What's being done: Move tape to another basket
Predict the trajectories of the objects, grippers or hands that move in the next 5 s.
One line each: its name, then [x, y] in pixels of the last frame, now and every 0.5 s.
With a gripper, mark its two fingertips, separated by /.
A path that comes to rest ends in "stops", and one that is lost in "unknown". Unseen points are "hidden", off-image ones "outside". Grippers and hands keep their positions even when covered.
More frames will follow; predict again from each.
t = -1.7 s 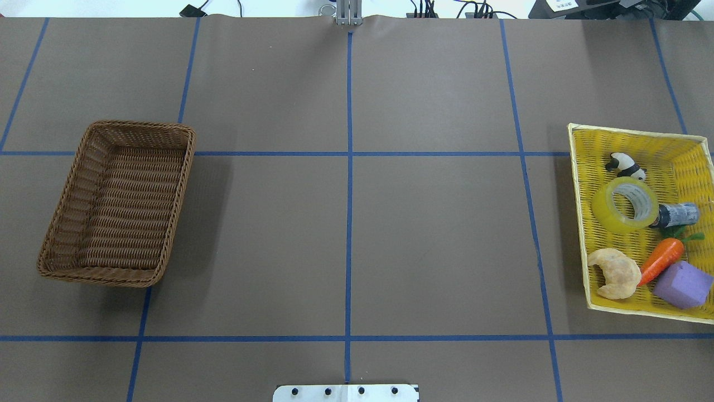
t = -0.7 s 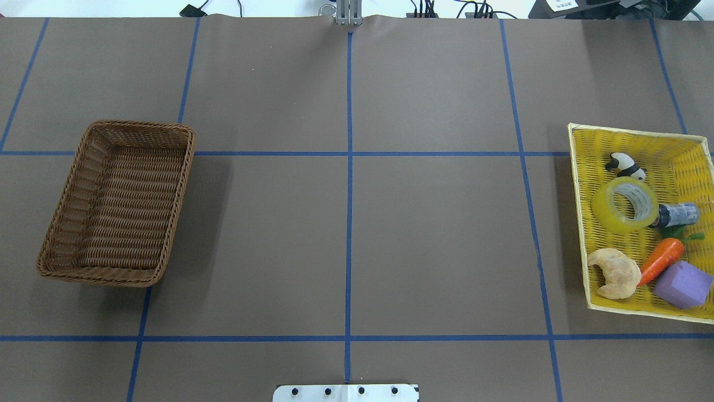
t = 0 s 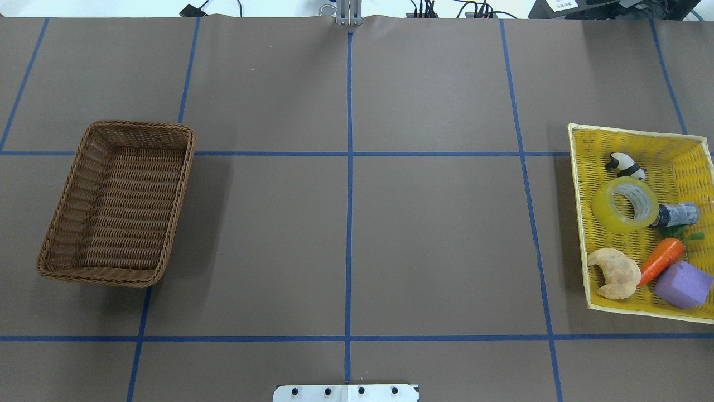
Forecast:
robot's right gripper: outside outside outside [680, 160]/[702, 138] [651, 190]/[669, 168] [643, 200]/[659, 183] [634, 198]/[649, 181] [631, 196]/[645, 181] [633, 199]/[647, 184] stops

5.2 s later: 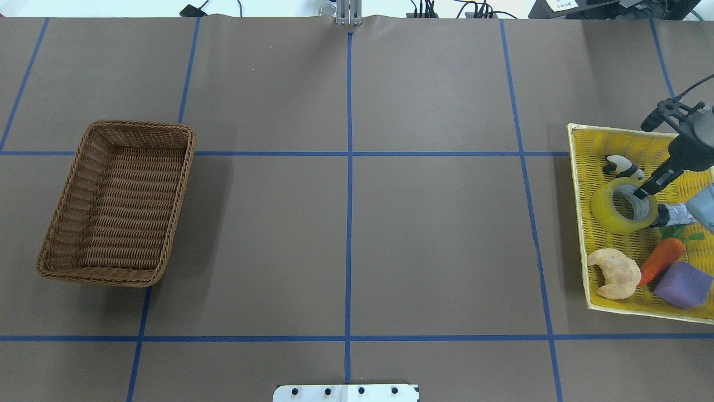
yellow tape roll: [624, 205] [620, 187] [595, 149] [549, 122] [502, 107] [452, 94] [380, 122] [334, 159] [324, 180] [319, 183] [314, 181]
robot's left gripper: outside outside outside outside outside outside [75, 55]/outside [195, 120]/[204, 59] [220, 125]/[230, 57] [216, 105]/[204, 21] [215, 110]/[187, 22]
robot's right gripper: [636, 199]/[643, 191] [633, 185]/[638, 181] [613, 145]/[619, 143] [559, 108]/[566, 108] [515, 104]/[522, 106] [474, 104]/[481, 109] [396, 140]/[401, 146] [355, 176]/[361, 182] [351, 197]/[357, 203] [346, 198]/[352, 204] [340, 195]/[346, 201]

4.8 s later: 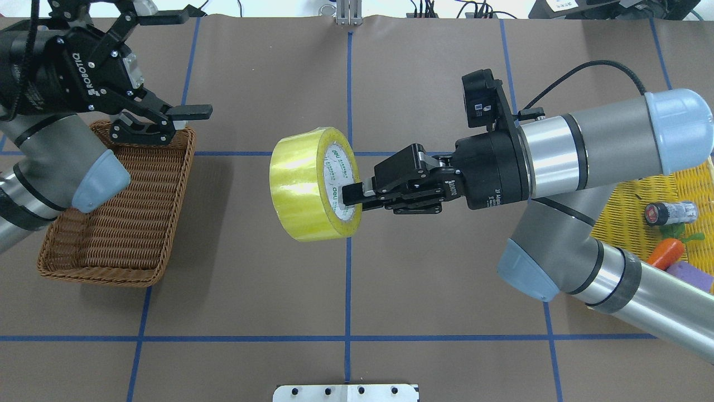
yellow tape roll: [316, 184] [311, 177] [306, 172] [302, 173] [298, 174] [291, 175] [290, 176] [290, 177] [290, 178] [289, 181] [287, 184]
robot's left gripper: [212, 109]/[189, 22] [234, 115]/[201, 26] [243, 122]/[211, 36] [256, 138]/[228, 54] [271, 156]/[245, 73] [280, 167]/[254, 83] [286, 172]/[261, 90] [291, 168]/[272, 102] [293, 168]/[276, 108] [294, 160]/[282, 117] [293, 150]/[287, 129]
robot's right gripper: [343, 197]/[349, 203] [339, 191]/[344, 197] [333, 186]/[338, 193] [329, 187]/[334, 194] [326, 187]/[331, 194] [319, 191]/[324, 197] [317, 191]/[322, 198] [317, 191]/[322, 197] [317, 193]/[322, 199] [317, 193]/[323, 199] [319, 181]/[337, 207]

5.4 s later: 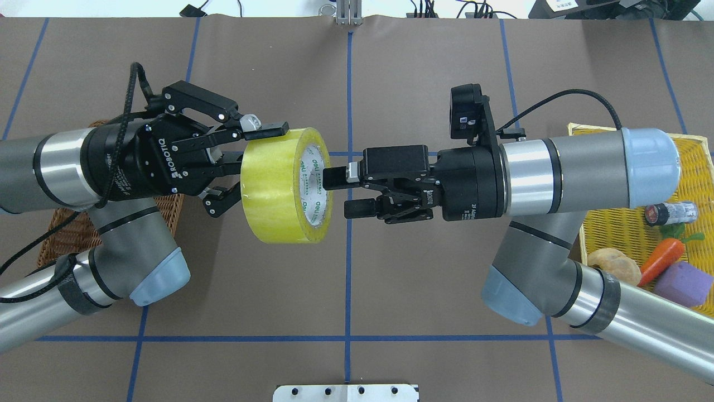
yellow tape roll: [286, 185] [268, 178] [251, 155] [211, 86] [132, 25] [67, 50] [48, 123] [93, 178] [105, 188] [117, 198] [124, 203]
robot's left gripper: [293, 151]/[287, 131] [284, 149]/[278, 129] [258, 145]/[255, 132] [231, 65]/[231, 53] outside [74, 40]/[86, 37] [75, 128]/[88, 129] [129, 189]/[141, 190] [145, 201]/[156, 202] [142, 198]/[158, 200] [104, 177]/[149, 182]
robot's right gripper: [323, 180]/[343, 208] [374, 156]/[391, 181] [446, 92]/[460, 117] [506, 18]/[530, 39] outside [611, 28]/[652, 20] [650, 76]/[690, 61] [689, 93]/outside outside outside outside

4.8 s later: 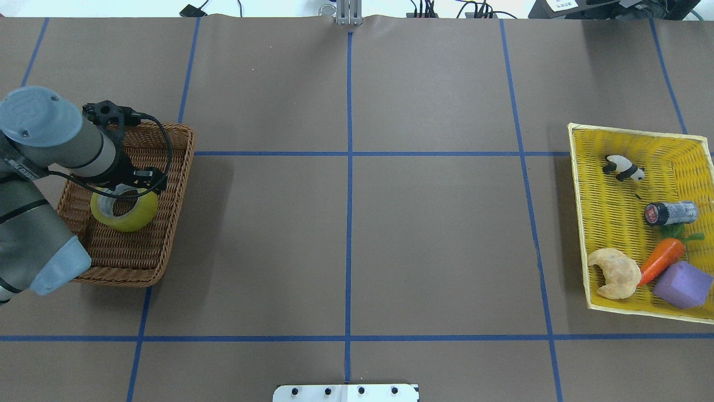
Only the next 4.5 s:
robot's left gripper: [123, 188]/[160, 192] [51, 150]/[98, 159] outside outside outside outside stops

